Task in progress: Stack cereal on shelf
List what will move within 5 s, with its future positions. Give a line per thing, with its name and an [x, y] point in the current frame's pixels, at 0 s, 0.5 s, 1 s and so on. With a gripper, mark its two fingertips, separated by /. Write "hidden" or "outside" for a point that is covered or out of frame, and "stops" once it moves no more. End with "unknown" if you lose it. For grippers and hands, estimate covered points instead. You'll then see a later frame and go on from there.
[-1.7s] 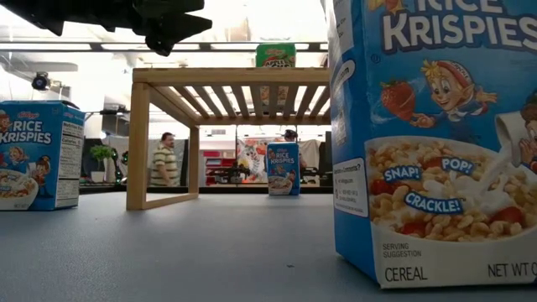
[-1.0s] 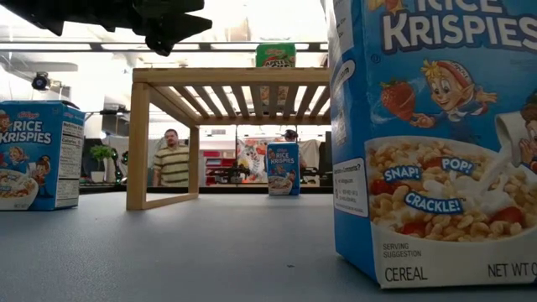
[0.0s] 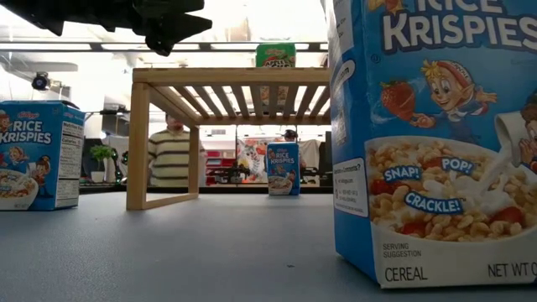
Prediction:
green Apple Jacks box: hidden hidden hidden hidden hidden [273, 3] [276, 18] [278, 24] stops
robot's left gripper: [210, 24]/[203, 7] [210, 26]/[202, 8] [211, 16]/outside [218, 14]/outside [207, 29]/[197, 9] [207, 36]/[196, 16] [220, 10]/outside [250, 22]/[254, 3] [260, 33]/[268, 17] [261, 29]/[265, 20] [260, 36]/[264, 29]
robot's right gripper: [531, 78]/[520, 88] outside outside outside outside outside [287, 2]/[288, 7] [287, 3]/[288, 8] [287, 3]/[288, 8] [286, 3]/[287, 8] outside

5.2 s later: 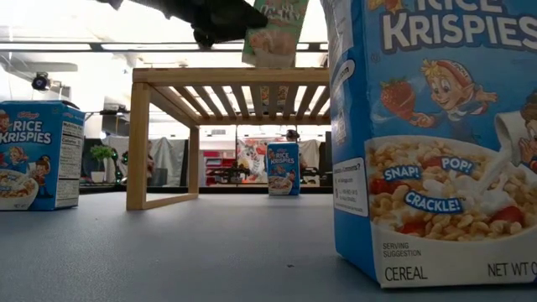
green Apple Jacks box: [276, 25] [272, 8] [280, 28] [281, 40] [283, 52] [284, 53] stops
robot's left gripper: [261, 32]/[264, 22] [260, 18]/[260, 6] [268, 38]/[269, 28] [274, 58]/[276, 50] [271, 65]/[273, 58] [271, 62]/[273, 54] [274, 67]/[276, 59] [273, 70]/[276, 63] [272, 79]/[275, 71] [261, 81]/[263, 69] [207, 44]/[198, 24]

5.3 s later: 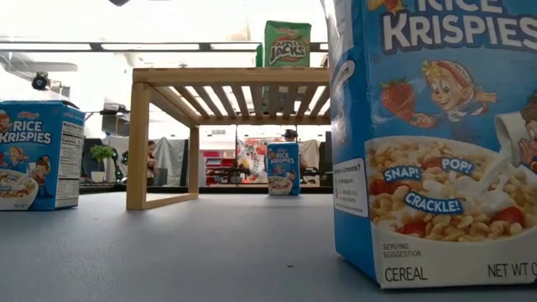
green Apple Jacks box: hidden hidden hidden hidden hidden hidden hidden hidden hidden [214, 15] [240, 17]

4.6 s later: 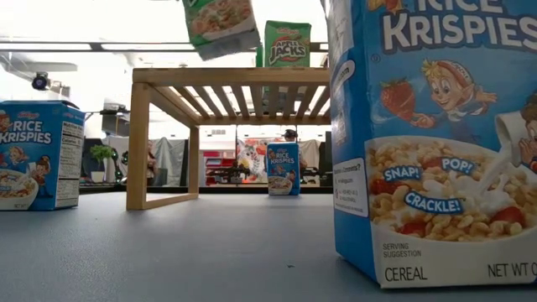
green Apple Jacks box: [217, 8] [245, 19] [273, 29] [286, 27] [282, 31] stops
robot's left gripper: outside outside [277, 16]/[275, 5] [282, 18]/[282, 7] [279, 23]/[279, 12] [279, 24]/[280, 10] [265, 20]/[264, 4] [235, 7]/[237, 0] [226, 58]/[227, 54] [231, 90]/[232, 89] [245, 104]/[246, 103]

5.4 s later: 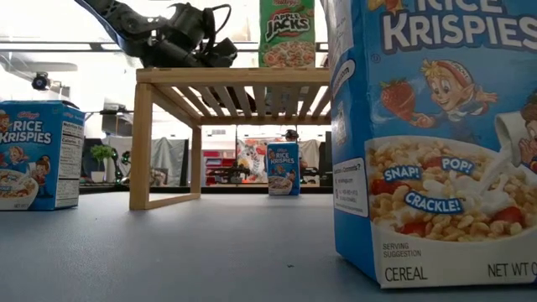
blue Rice Krispies box: [449, 130] [449, 130] [449, 130] [449, 130] [449, 130] [449, 130] [449, 130] [449, 130] [428, 130] [403, 130] [395, 129]
robot's left gripper: [255, 107]/[257, 106] [257, 103]/[258, 101] [234, 98]/[235, 97] [179, 50]/[178, 45] outside outside outside stops
robot's right gripper: outside outside outside outside outside outside outside/[471, 40] outside/[473, 107] [497, 140]/[420, 168] [489, 145]/[391, 194] [367, 195]/[345, 193]

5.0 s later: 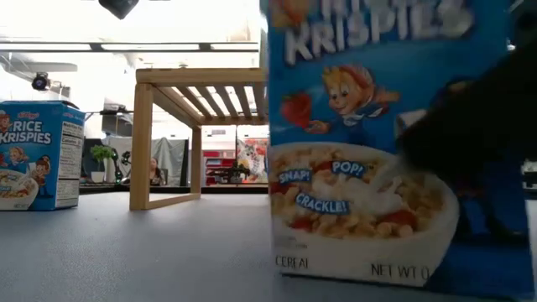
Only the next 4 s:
blue Rice Krispies box: [395, 129] [385, 124] [342, 61] [300, 0] hidden hidden hidden hidden hidden
robot's right gripper: [367, 195]/[345, 193] [360, 212]/[354, 203] [348, 118]/[342, 126] outside outside outside outside outside outside

